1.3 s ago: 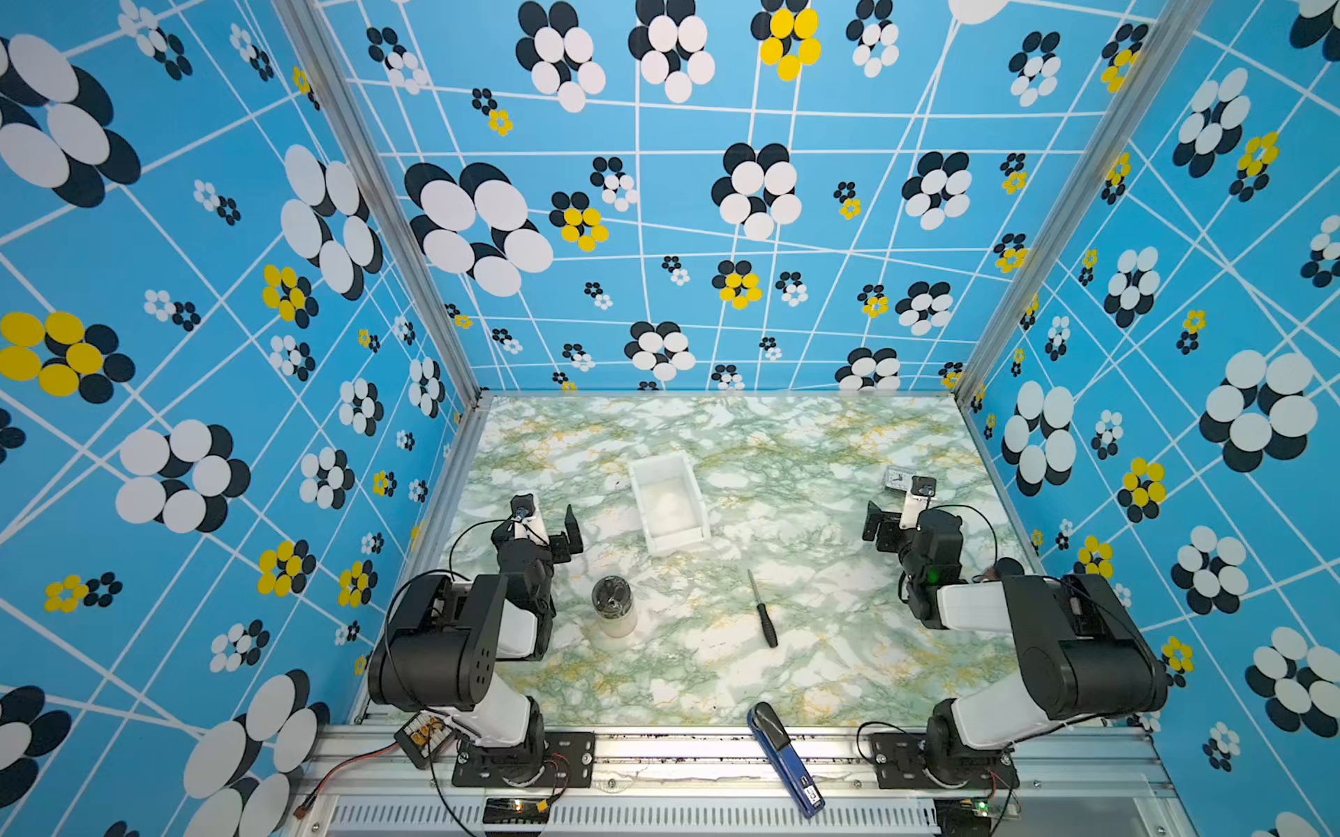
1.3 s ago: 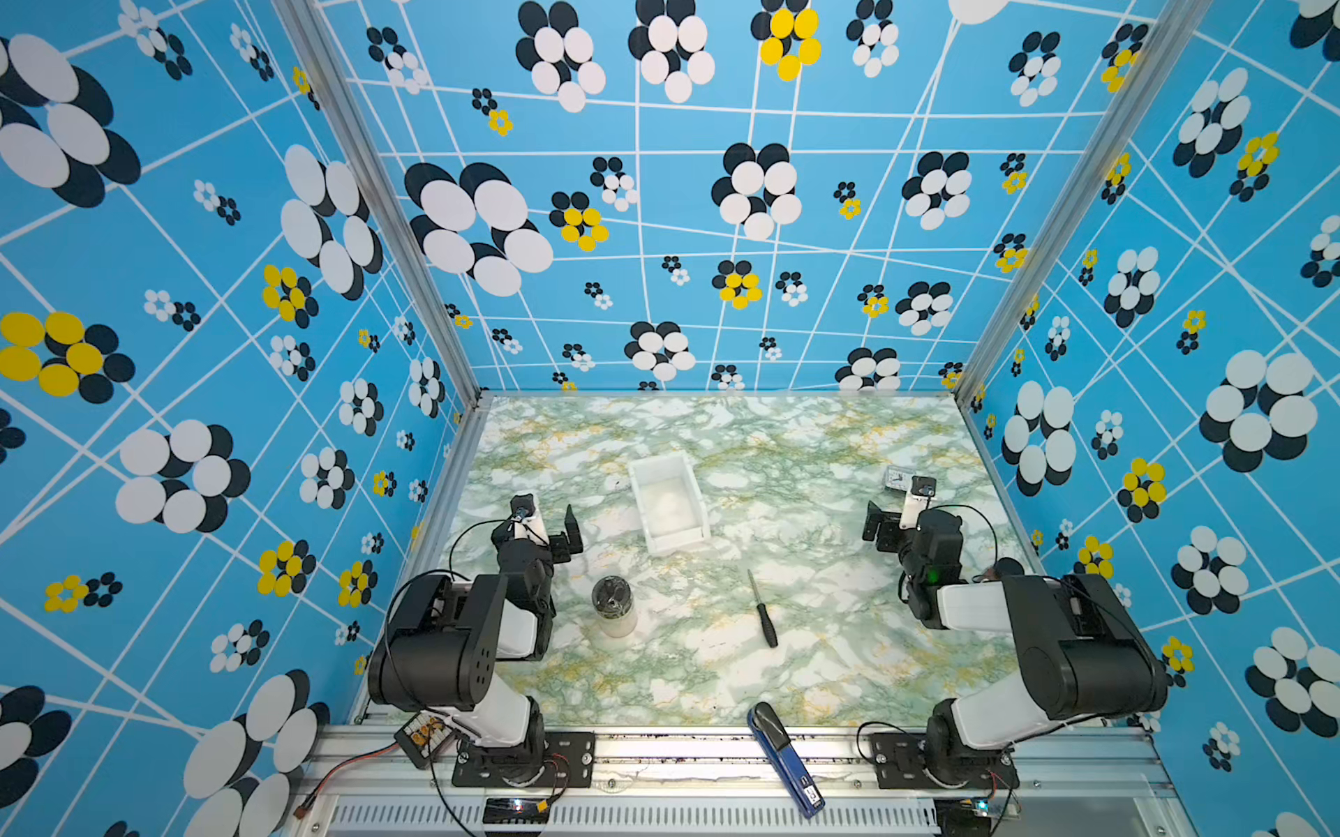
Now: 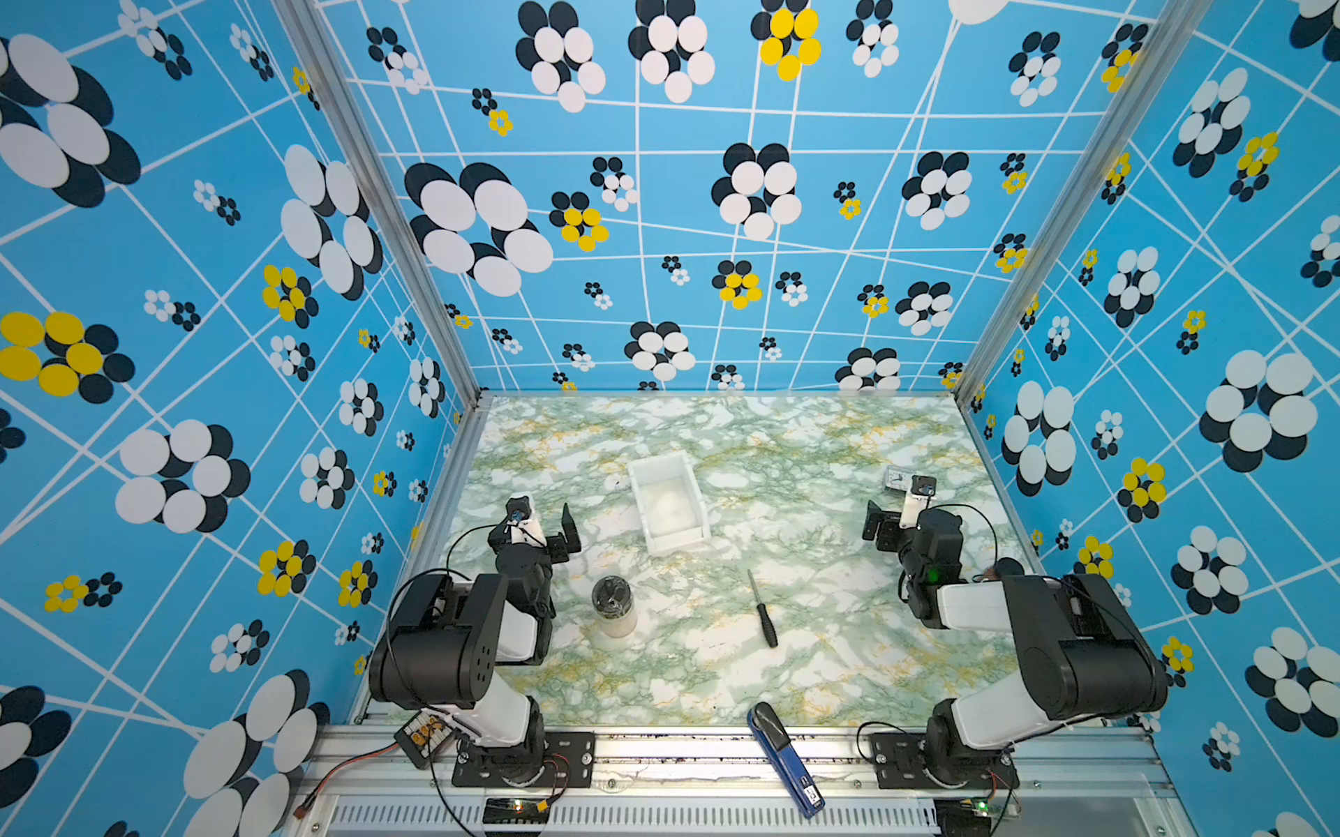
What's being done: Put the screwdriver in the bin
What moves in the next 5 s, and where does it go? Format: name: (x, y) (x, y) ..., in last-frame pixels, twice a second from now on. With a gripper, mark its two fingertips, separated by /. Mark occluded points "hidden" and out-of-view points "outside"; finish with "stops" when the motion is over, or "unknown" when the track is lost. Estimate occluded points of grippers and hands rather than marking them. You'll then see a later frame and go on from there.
left gripper: (565, 502)/(515, 504) (579, 494)/(530, 494) (574, 513)/(524, 512) (568, 517)/(516, 515) (570, 496)/(518, 494) (574, 485)/(522, 483) stops
right gripper: (871, 502)/(919, 504) (883, 467)/(928, 473) (830, 516)/(876, 517) (768, 599)/(810, 591) (754, 628)/(789, 617) (760, 630)/(779, 622) (759, 623)/(772, 617) (717, 565)/(730, 559) (683, 526)/(695, 520) (666, 517)/(677, 511) (660, 522)/(671, 516)

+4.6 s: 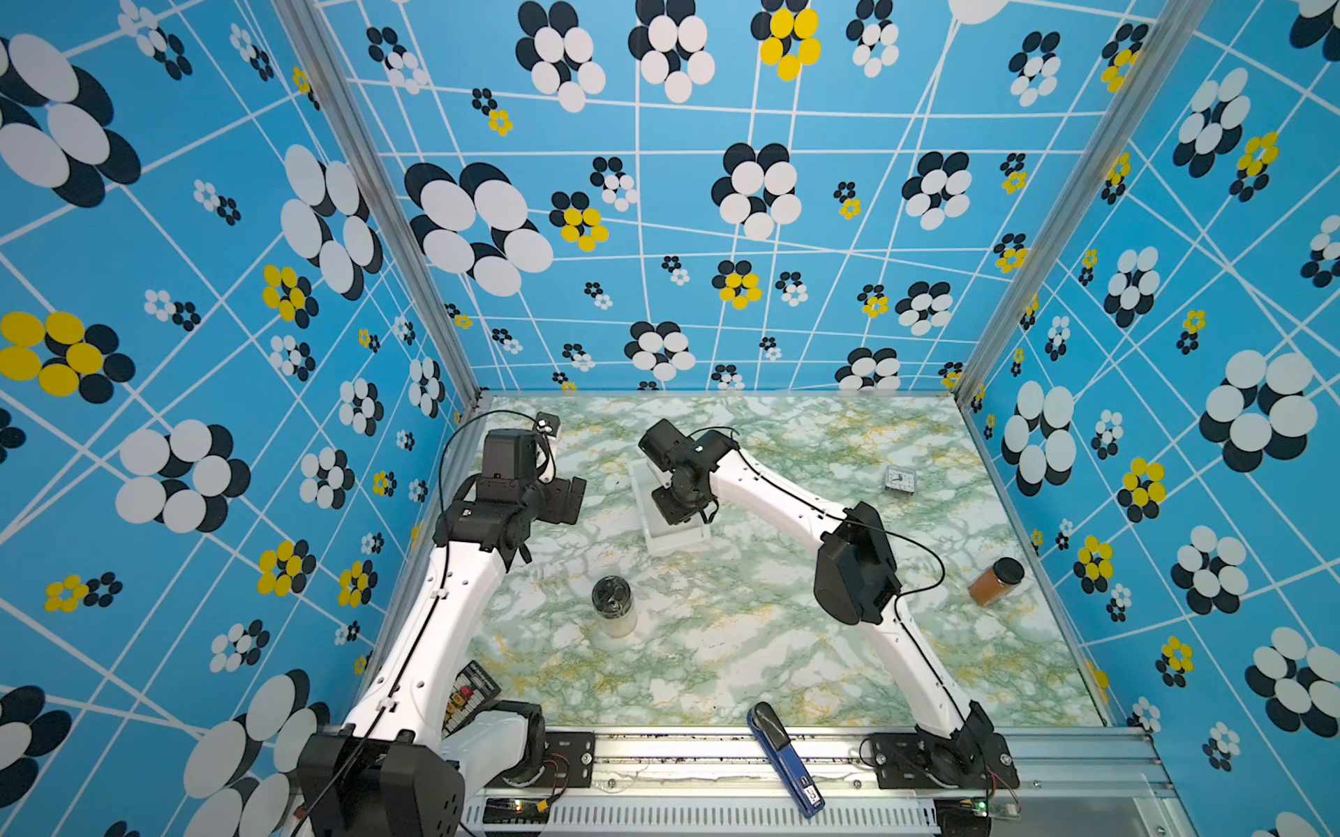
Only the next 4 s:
left gripper: (584, 483)/(532, 481) (584, 483)/(532, 481) (586, 485)/(534, 483) (585, 479)/(534, 478) (584, 491)/(535, 491) (581, 511)/(531, 511) (577, 502)/(529, 503) stops
right gripper: (664, 517)/(674, 511) (660, 523)/(670, 517) (657, 525)/(676, 515) (689, 467)/(724, 457) (764, 460)/(811, 456) (851, 487)/(897, 494) (879, 505)/(925, 513) stops

